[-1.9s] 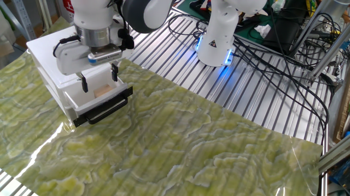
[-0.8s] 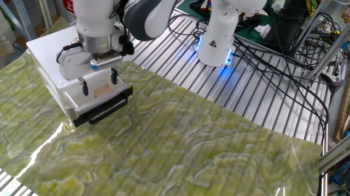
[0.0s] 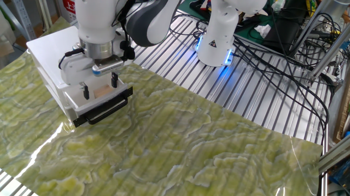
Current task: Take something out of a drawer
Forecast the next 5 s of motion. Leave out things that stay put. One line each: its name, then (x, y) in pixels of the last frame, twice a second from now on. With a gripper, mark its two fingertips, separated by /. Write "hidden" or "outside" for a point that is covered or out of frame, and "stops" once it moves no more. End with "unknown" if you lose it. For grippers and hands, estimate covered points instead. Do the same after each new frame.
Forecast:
wooden cube: (103, 94) (102, 94) (102, 93) (101, 93) (101, 92) (101, 91) (101, 89) (100, 82) (100, 84) (100, 87) (98, 89)
gripper: (112, 88)/(89, 98) (112, 89)/(89, 100) (111, 89)/(89, 100) (111, 88)/(89, 100) (111, 88)/(89, 100) (111, 88)/(89, 100) (106, 88)/(95, 95) (103, 74)/(92, 82) (103, 71)/(92, 79) (102, 79)/(91, 86) (100, 82)/(88, 89)

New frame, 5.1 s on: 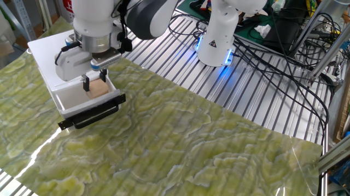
wooden cube: (97, 89) (96, 92) (97, 90) (99, 86) (106, 80) (119, 75) (134, 77) (141, 82) (147, 89) (149, 94) (150, 95)
gripper: (101, 83)/(89, 89) (100, 86)/(88, 92) (101, 87)/(88, 93) (101, 80)/(88, 87) (106, 74)/(94, 82) (121, 67)/(112, 76) (131, 66)/(126, 76) (144, 75)/(141, 86) (146, 80)/(145, 91) (147, 87)/(148, 98) (147, 87)/(149, 98)

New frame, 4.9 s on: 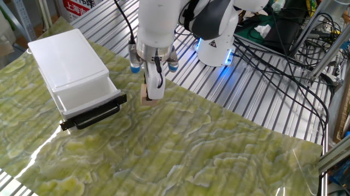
wooden cube: (149, 95) (150, 95) (154, 104) (161, 116) (163, 124) (163, 129) (164, 130) (162, 130) (157, 134) stops
gripper: (147, 87)/(149, 98) (146, 88)/(151, 98) (152, 97)/(158, 107) (158, 109)/(164, 120) (160, 117)/(166, 127) (159, 122)/(166, 132) (160, 123)/(166, 134) (160, 123)/(166, 134) (160, 123)/(166, 134) (157, 119)/(168, 138) (156, 114)/(169, 133)

